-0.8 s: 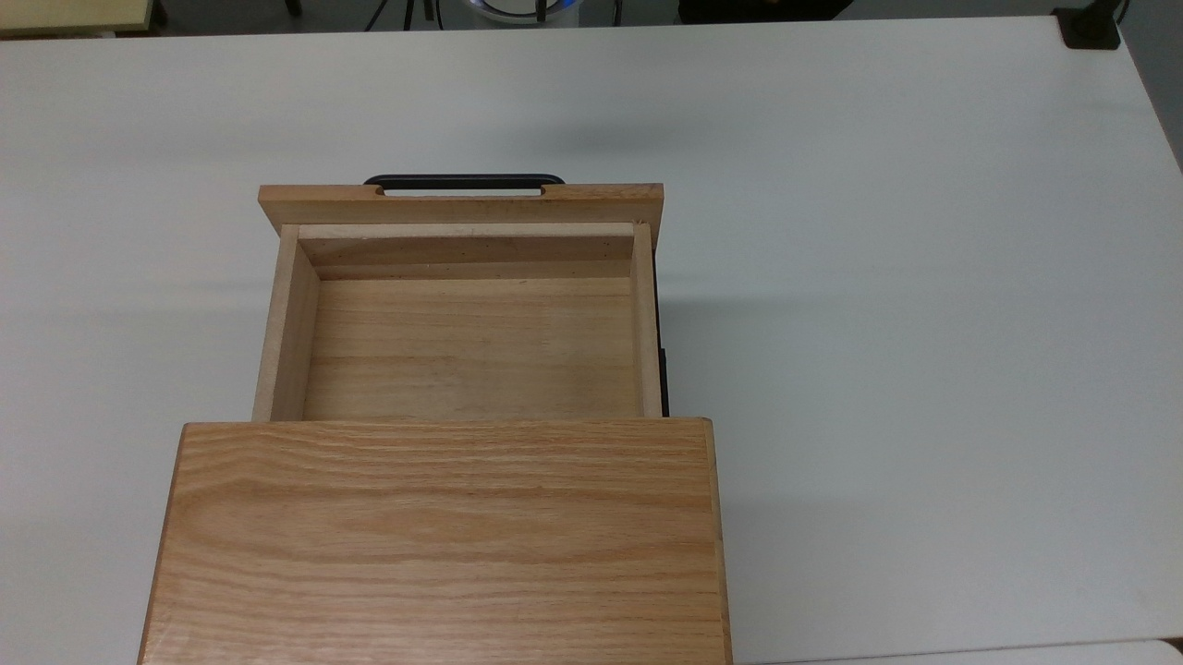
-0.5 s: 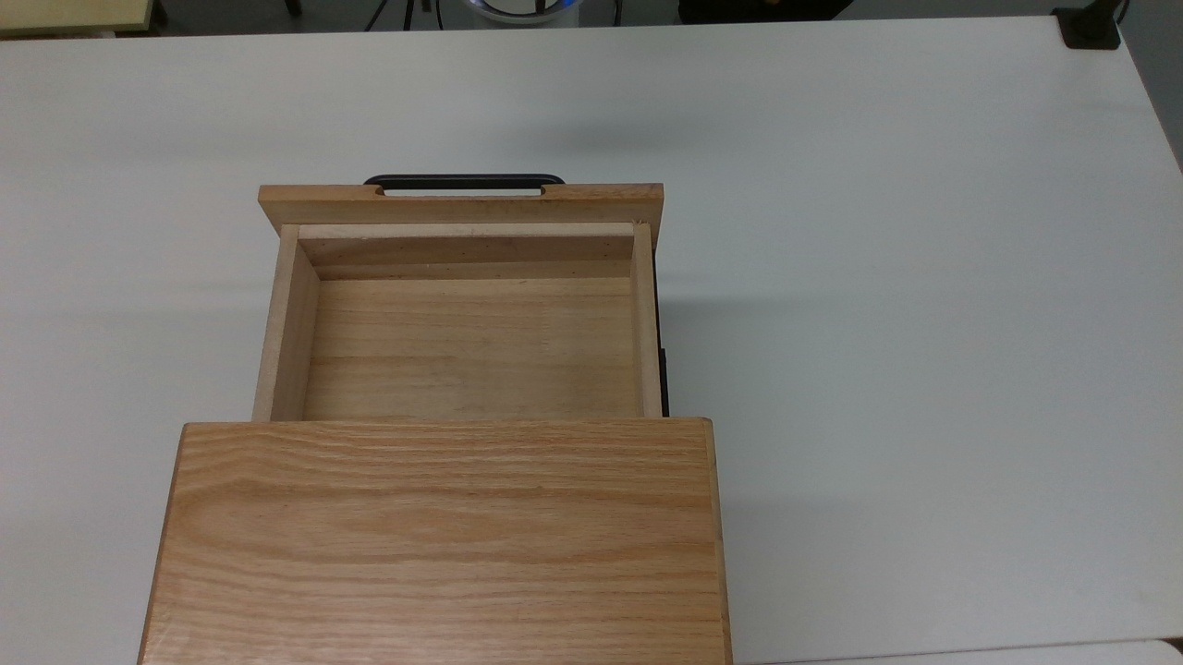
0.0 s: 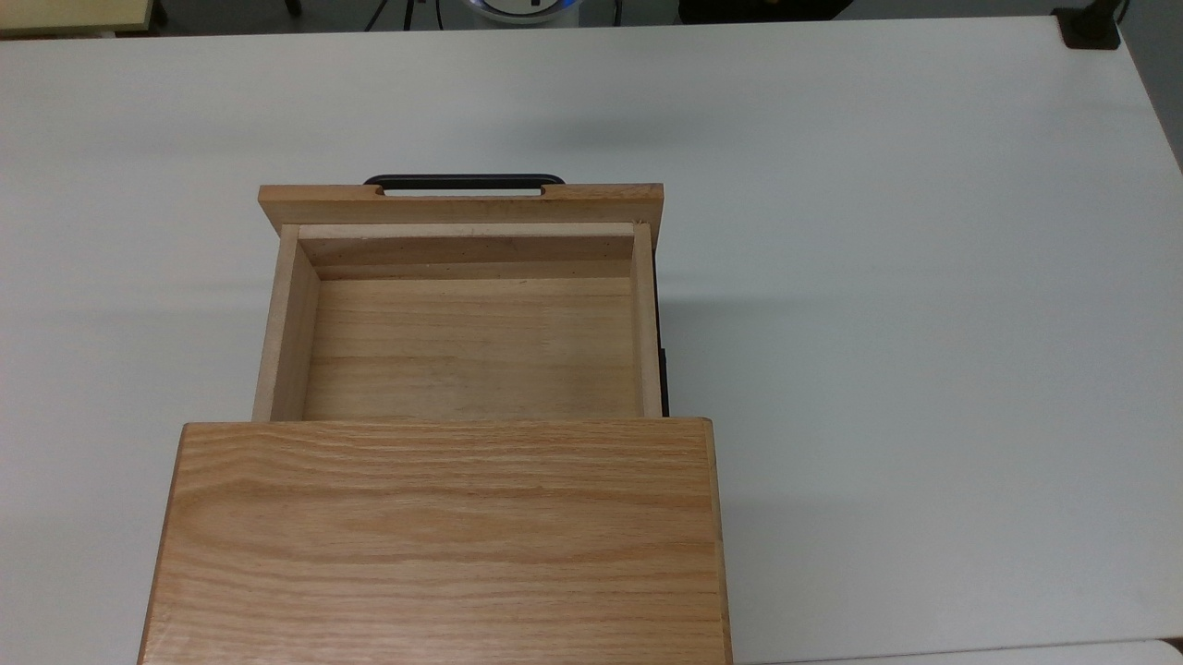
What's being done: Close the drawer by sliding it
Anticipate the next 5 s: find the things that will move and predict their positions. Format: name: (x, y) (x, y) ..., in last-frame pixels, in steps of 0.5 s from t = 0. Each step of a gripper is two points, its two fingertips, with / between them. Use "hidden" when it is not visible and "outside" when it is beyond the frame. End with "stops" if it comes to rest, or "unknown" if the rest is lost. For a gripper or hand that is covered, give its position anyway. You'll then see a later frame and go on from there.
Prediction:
wooden drawer with black handle: (464, 351) (464, 351) (464, 351) (464, 351) (460, 400) (452, 492) (447, 567) (446, 587) stops
gripper: (429, 3)/(533, 3) (461, 19)/(504, 18) (495, 48)/(499, 48) (503, 146)/(507, 145) (474, 234)/(478, 234) (434, 340)/(438, 341) (437, 409)/(441, 409) (438, 411)/(442, 411) (471, 298)/(475, 299) (460, 89)/(464, 90) (444, 36)/(480, 37)

